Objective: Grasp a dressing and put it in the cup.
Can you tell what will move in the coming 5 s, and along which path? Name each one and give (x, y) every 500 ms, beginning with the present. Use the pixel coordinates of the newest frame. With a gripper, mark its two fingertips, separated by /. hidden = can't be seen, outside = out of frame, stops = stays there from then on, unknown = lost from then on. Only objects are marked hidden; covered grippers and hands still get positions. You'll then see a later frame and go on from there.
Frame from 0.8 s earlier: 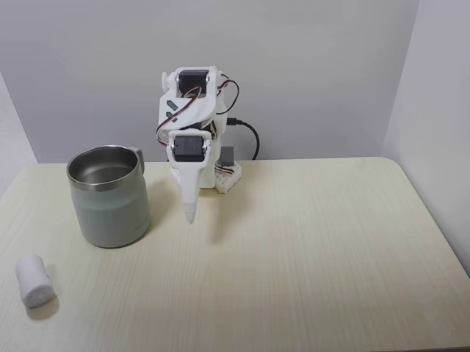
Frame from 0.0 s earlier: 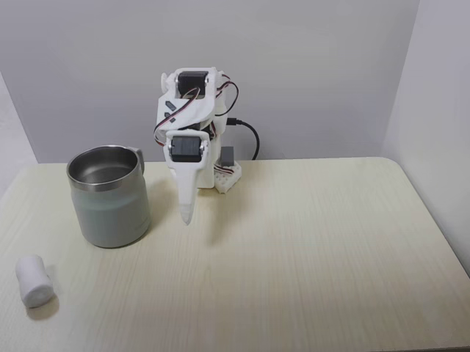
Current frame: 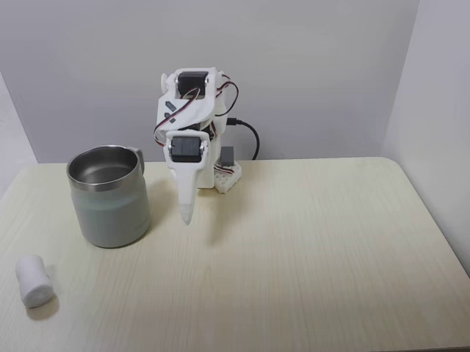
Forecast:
white rolled dressing: (34, 282) (34, 282) (34, 282) (34, 282) (33, 281) (25, 250) (27, 171) (97, 120) (98, 144) (90, 169) hidden
white robot gripper: (187, 224)/(187, 219) (95, 188)/(122, 190) (19, 192)/(64, 191) (0, 282)/(37, 257) (7, 291)/(45, 270) (8, 262)/(36, 244) (5, 195)/(34, 168) (79, 131)/(103, 120) (72, 139)/(104, 135) (57, 152)/(97, 152) (58, 152)/(102, 152)

